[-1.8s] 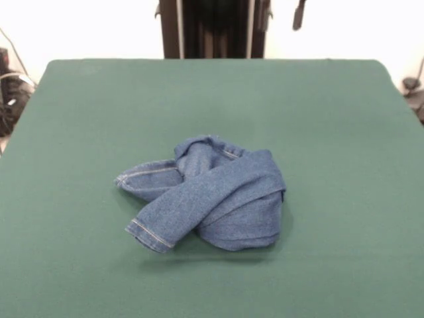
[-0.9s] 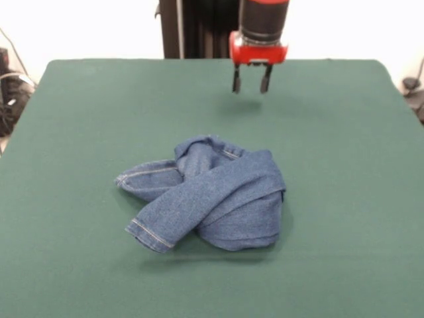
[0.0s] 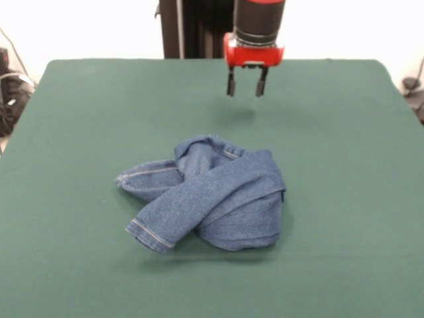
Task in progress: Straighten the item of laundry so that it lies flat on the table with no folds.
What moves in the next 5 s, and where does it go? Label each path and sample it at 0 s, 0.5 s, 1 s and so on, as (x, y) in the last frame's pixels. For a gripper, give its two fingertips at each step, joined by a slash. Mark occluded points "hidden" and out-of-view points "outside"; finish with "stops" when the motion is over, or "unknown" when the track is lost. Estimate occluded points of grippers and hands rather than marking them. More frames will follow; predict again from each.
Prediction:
blue denim jeans: (211, 194) (211, 194) (211, 195) (211, 196) (211, 197) (210, 199) (209, 202) (209, 203) (209, 203) (210, 194) (214, 173)
gripper: (259, 95)/(239, 95) (253, 104)/(231, 104) (236, 128)/(213, 127) (236, 143)/(212, 142) (236, 154)/(211, 153) (233, 158)/(208, 157) (220, 173)/(196, 171) (217, 175)/(204, 174) (212, 175)/(212, 175) (214, 166)/(214, 166) (219, 106)/(219, 106)

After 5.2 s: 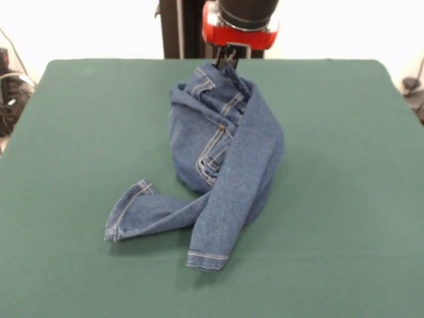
blue denim jeans: (216, 164) (217, 160) (215, 134) (229, 106) (217, 132) (217, 186) (222, 202) (225, 206) (247, 207) (292, 187) (299, 186)
gripper: (227, 74)/(227, 74) (229, 68)/(229, 68) (241, 15)/(241, 15) outside (204, 13)/(204, 13) (177, 108)/(177, 108) (192, 132)/(192, 132) (190, 155)/(190, 155) (280, 164)/(280, 164) (387, 143)/(387, 143) (373, 140)/(365, 139)

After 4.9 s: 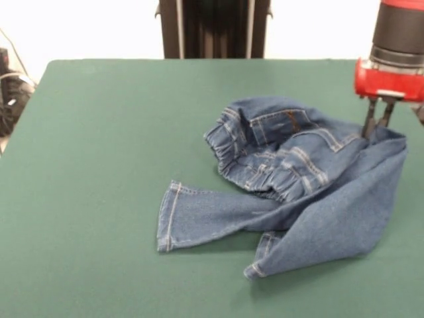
gripper: (374, 139)/(371, 139) (344, 148)/(317, 142) (340, 115)/(312, 108) (342, 69)/(311, 62) (273, 76)/(243, 67) (207, 105)/(180, 94) (221, 127)/(194, 117) (248, 133)/(220, 124) (250, 153)/(222, 145) (248, 174)/(222, 166) (242, 191)/(217, 183)

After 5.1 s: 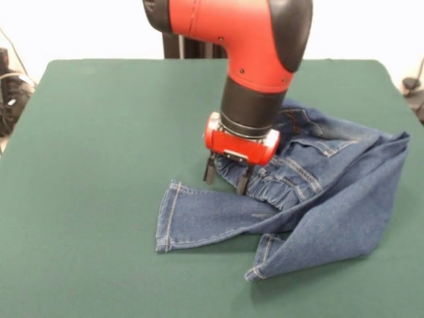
gripper: (240, 193)/(215, 184) (215, 181)/(192, 171) (199, 157)/(176, 147) (209, 143)/(183, 134) (237, 135)/(209, 126) (269, 137)/(241, 129) (263, 139)/(238, 130) (250, 132)/(225, 123) (247, 136)/(222, 126) (247, 147)/(223, 137) (238, 135)/(217, 125)

